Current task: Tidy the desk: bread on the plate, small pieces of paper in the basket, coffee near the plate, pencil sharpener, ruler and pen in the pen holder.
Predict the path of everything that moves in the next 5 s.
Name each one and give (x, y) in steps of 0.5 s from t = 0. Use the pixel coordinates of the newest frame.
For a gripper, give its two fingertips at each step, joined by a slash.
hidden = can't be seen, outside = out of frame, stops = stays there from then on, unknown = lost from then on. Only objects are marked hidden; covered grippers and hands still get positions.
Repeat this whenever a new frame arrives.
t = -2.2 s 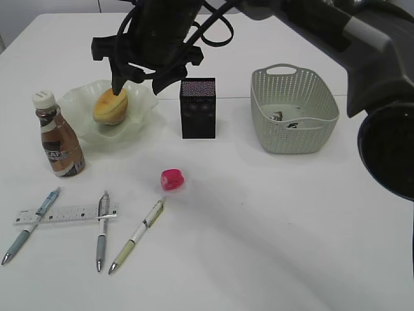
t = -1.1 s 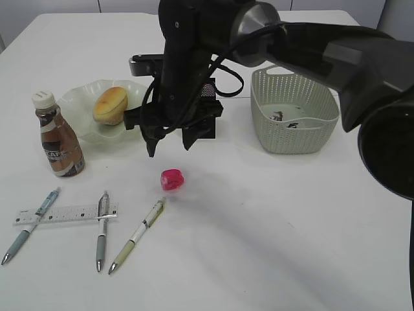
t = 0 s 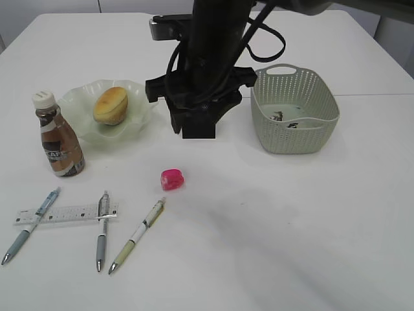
robot's right gripper: (176, 129)/(208, 122) (179, 133)/(211, 125) (165, 160)/(195, 155) (157, 163)/(187, 159) (155, 166)/(184, 162) (161, 166)/(189, 161) (155, 158)/(184, 153) (153, 172)/(181, 167) (155, 179)/(183, 173) (158, 178)/(185, 172) (159, 182)/(186, 175)

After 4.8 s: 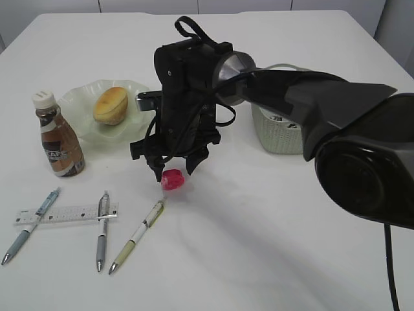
pink pencil sharpener: (172, 179) (173, 179) (175, 179) (175, 179) (173, 179) (172, 179) (165, 175) (166, 169) (184, 162) (202, 142) (225, 109)
robot's right gripper: (158, 178)/(185, 172) (159, 184)/(187, 178) (161, 183)/(188, 177) (161, 184)/(188, 177) (158, 185)/(182, 180) (159, 186)/(180, 181) (161, 180)/(181, 175) (157, 174)/(176, 169) (173, 167)/(192, 160) (199, 145)/(216, 134) (220, 113)/(238, 105)

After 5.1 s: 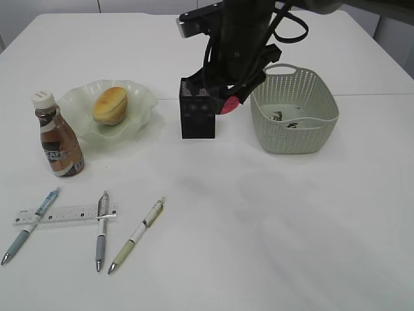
pink pencil sharpener: (229, 104) (213, 78) (205, 64) hidden hidden hidden hidden hidden hidden hidden hidden
robot's right gripper: (222, 109)/(241, 100) (207, 82)/(226, 75) (203, 51)/(221, 44) (200, 59)/(217, 53) (195, 73)/(211, 68) (194, 81)/(210, 75) (194, 80)/(210, 74) (194, 83)/(210, 76) (188, 84)/(208, 79) (191, 87)/(211, 83) (198, 90)/(220, 87)

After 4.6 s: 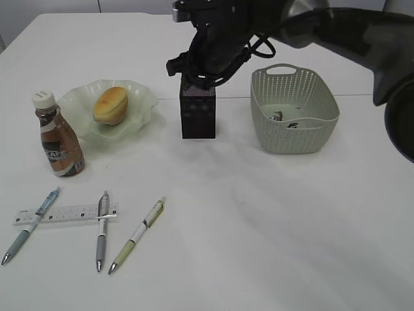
robot's left gripper: outside outside outside outside outside outside outside outside outside outside (20, 162)/(27, 181)
robot's right gripper: (192, 83)/(213, 79) (199, 92)/(221, 89) (205, 78)/(228, 75) (224, 65)/(250, 62) (279, 57)/(309, 49) (401, 151)/outside outside outside stops

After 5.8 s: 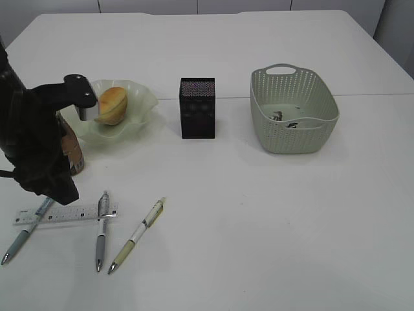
clear plastic ruler: (66, 214) (66, 214) (66, 214) (66, 214) (66, 214) (66, 214) (66, 214) (72, 208) (80, 198) (106, 189) (152, 161)
robot's left gripper: (65, 177)/(71, 196) (60, 188)/(64, 211) (66, 191)/(69, 214) (71, 198)/(74, 221) (71, 199)/(73, 223) (70, 198)/(71, 222) (70, 203)/(71, 225) (73, 211)/(74, 223) (85, 191)/(90, 201) (103, 185)/(110, 192) (161, 163)/(172, 166)

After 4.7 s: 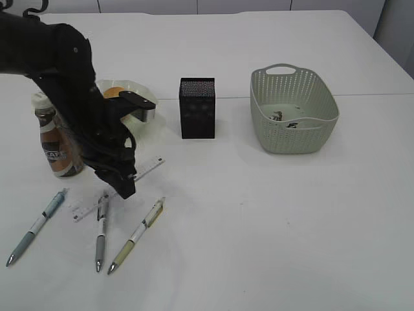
clear plastic ruler: (117, 188) (170, 146) (170, 101) (179, 47) (201, 41) (202, 53) (203, 65) (204, 70) hidden (206, 97) (206, 97)
robot's left gripper: (119, 184)/(127, 191) (170, 142)/(181, 143) (166, 98)/(178, 98) (172, 30)/(185, 29) (196, 26)/(209, 29) (200, 44)/(213, 47) (200, 57)/(212, 59) (199, 59)/(215, 62) (198, 58)/(218, 62) (207, 37)/(228, 40) (170, 75)/(189, 79)

